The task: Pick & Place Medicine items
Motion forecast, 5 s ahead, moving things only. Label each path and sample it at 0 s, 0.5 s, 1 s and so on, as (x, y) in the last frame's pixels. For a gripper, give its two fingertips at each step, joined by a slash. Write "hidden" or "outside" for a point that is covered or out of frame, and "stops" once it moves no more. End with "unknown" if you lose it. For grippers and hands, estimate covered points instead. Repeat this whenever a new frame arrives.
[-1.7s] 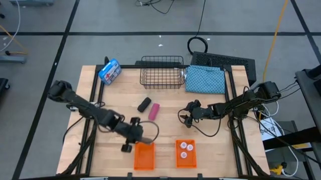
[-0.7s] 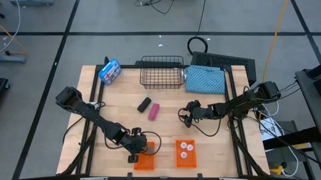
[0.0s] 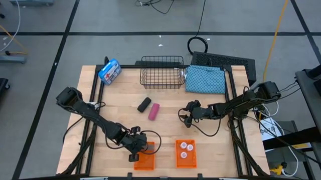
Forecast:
grey bandage roll: (145, 147) (145, 147) (145, 147) (145, 147) (146, 147) (146, 146) (146, 144) (146, 144) (144, 147) (142, 150) (141, 153)
robot's left gripper: (144, 146)/(144, 148) (144, 145)/(144, 150) (145, 144)/(145, 151) (149, 148)/(148, 154) (149, 149)/(148, 153) (148, 151)/(148, 152) (150, 147)/(149, 148) (149, 140)/(147, 149) (150, 140)/(148, 147) (150, 143)/(150, 145) (144, 151)/(143, 152)

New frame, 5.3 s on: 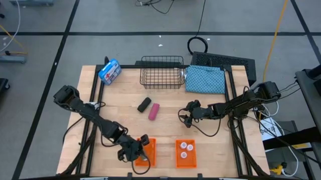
grey bandage roll: (141, 154) (140, 154) (144, 153) stops
robot's left gripper: (144, 153)/(142, 155) (142, 157)/(140, 158) (147, 154)/(145, 154) (151, 156)/(149, 156) (152, 154)/(148, 155) (155, 148)/(149, 151) (151, 117)/(149, 123) (146, 103)/(147, 107) (145, 103)/(147, 106) (144, 103)/(146, 108) (141, 102)/(145, 108)

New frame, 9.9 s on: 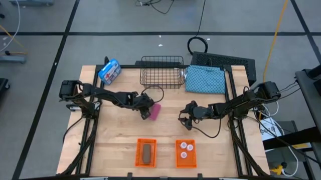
black bandage roll: (147, 106) (148, 107) (151, 114) (156, 128) (157, 139) (153, 144) (149, 149) (147, 152) (146, 154) (147, 155) (150, 154)
robot's left gripper: (145, 103)/(148, 109) (146, 105)/(149, 111) (149, 112)/(151, 118) (156, 127)/(156, 132) (158, 137)/(155, 144) (152, 146)/(145, 152) (148, 147)/(141, 152) (152, 145)/(147, 149) (149, 152)/(143, 153) (148, 156)/(143, 155) (153, 152)/(146, 152)

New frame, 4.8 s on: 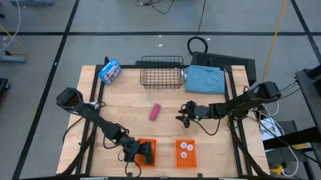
robot's left gripper: (150, 155)/(144, 154) (156, 137)/(149, 141) (150, 113)/(151, 123) (156, 111)/(159, 119) (154, 108)/(158, 115) (154, 105)/(160, 111) (153, 106)/(160, 112) (153, 107)/(160, 114) (151, 106)/(158, 113) (144, 106)/(151, 114) (149, 108)/(155, 116)
robot's right gripper: (175, 116)/(178, 112) (175, 116)/(178, 112) (175, 117)/(178, 111) (174, 119)/(174, 112) (177, 125)/(176, 118) (181, 131)/(179, 124) stops

